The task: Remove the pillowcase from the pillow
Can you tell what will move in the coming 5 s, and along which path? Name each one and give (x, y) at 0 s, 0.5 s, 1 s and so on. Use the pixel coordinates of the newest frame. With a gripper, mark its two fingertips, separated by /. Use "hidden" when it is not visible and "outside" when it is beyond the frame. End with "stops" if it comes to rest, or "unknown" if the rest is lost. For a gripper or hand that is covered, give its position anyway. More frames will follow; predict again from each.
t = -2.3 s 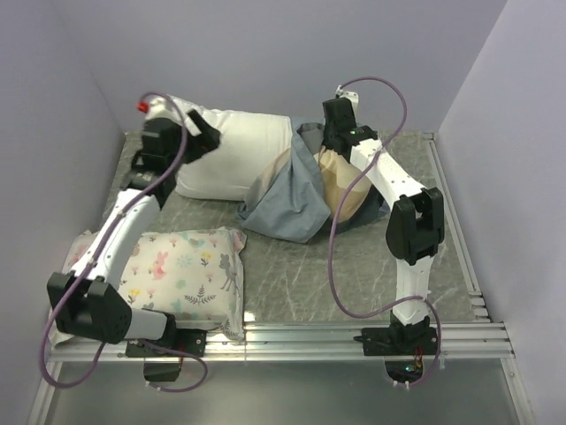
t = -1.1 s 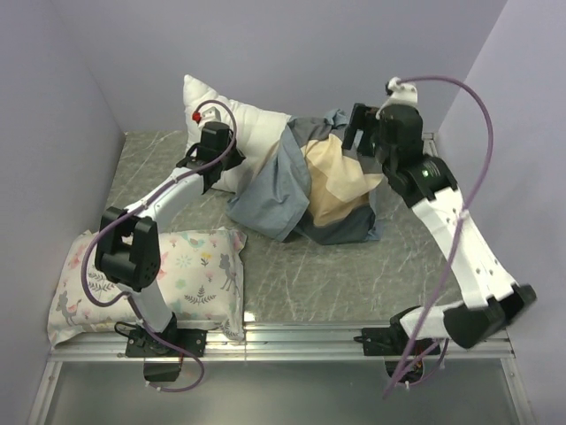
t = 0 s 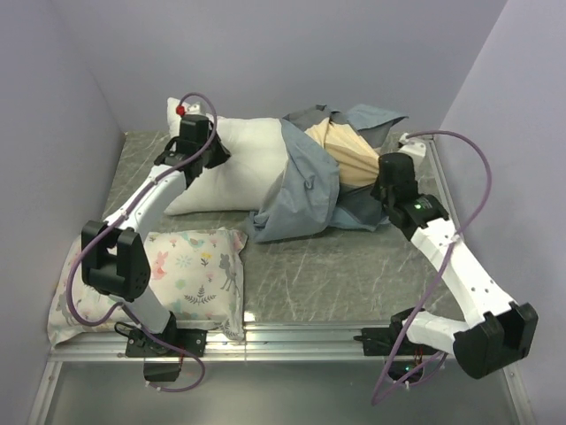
white pillow: (255, 165) (245, 168) (244, 169) (243, 168) (240, 163) (247, 158) (234, 163) (232, 169) (235, 169) (246, 168) (238, 173)
blue and tan pillowcase: (323, 173) (315, 180) (309, 182) (309, 182) (310, 180) (314, 179) (323, 177) (321, 191) (323, 194) (334, 188) (338, 192)
robot's left gripper: (227, 153)/(227, 153) (221, 149)/(221, 149) (219, 147)/(219, 147) (211, 151)/(231, 142) (224, 188)/(249, 174) (237, 168)/(237, 168) (202, 150)/(202, 150) (205, 162)/(205, 162) (211, 163)/(211, 163) (226, 165)/(226, 165) (194, 159)/(194, 159)
robot's right gripper: (384, 183)/(384, 183) (383, 181)/(395, 185) (326, 212)/(351, 214) (333, 218)/(333, 218) (333, 212)/(333, 212) (335, 204)/(335, 204) (396, 180)/(396, 180) (361, 186)/(383, 191) (287, 211)/(312, 205) (344, 200)/(344, 200) (366, 200)/(366, 200)

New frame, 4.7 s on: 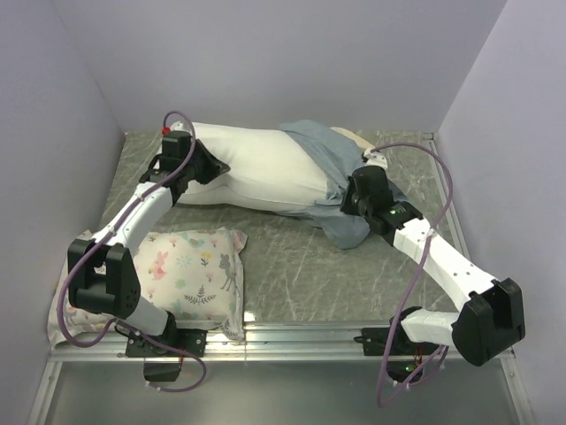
white pillow: (252, 167) (228, 177) (226, 178) (223, 181) (221, 186) (225, 185) (221, 179) (204, 162) stops
blue and tan pillowcase: (341, 184) (337, 196) (343, 200) (344, 205) (343, 211) (352, 208) (369, 197) (413, 176) (389, 204) stops
robot's left gripper: (225, 166)/(225, 166) (185, 160)/(186, 159) (228, 156)/(256, 149) (273, 177)/(301, 182) (274, 185)/(292, 186) (281, 188)/(281, 188) (261, 168)/(261, 168) (250, 138)/(250, 138) (257, 151)/(265, 148) (251, 149)/(270, 146) (221, 194)/(243, 192)
robot's right gripper: (346, 200)/(346, 200) (367, 204)/(367, 204) (356, 204)/(374, 208) (328, 169)/(354, 169) (303, 185)/(325, 182) (346, 179)/(346, 179) (394, 167)/(394, 167) (427, 139)/(427, 139) (366, 200)/(378, 205) (370, 164)/(398, 176) (370, 192)/(398, 202)

